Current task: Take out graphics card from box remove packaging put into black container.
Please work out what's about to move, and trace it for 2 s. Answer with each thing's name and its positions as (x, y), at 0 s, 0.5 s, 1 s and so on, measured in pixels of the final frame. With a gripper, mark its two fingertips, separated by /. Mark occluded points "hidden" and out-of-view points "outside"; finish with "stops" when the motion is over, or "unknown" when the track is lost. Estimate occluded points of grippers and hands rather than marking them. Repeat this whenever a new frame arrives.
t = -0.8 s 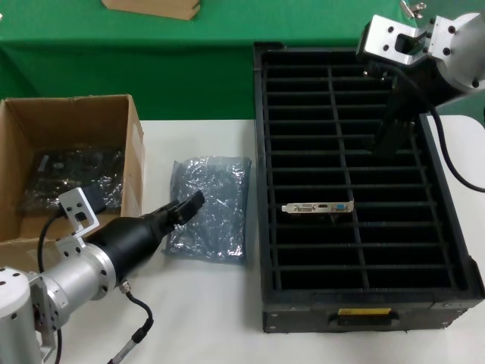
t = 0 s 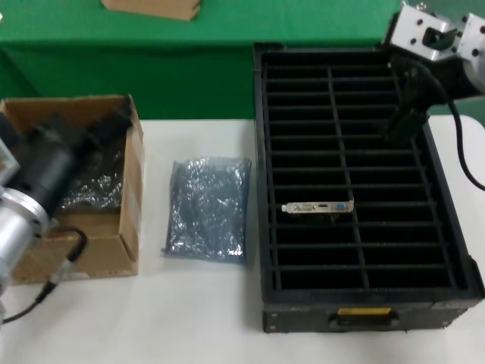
robot's left gripper: (62, 112)/(121, 100) (23, 94)/(100, 79) (32, 111)/(113, 100) (38, 134)/(120, 127) (39, 163)/(122, 160)
robot's right gripper: (378, 129)/(407, 47) (365, 130)/(398, 49) (304, 159)/(339, 82) (274, 169)/(322, 100) (288, 171)/(352, 117)

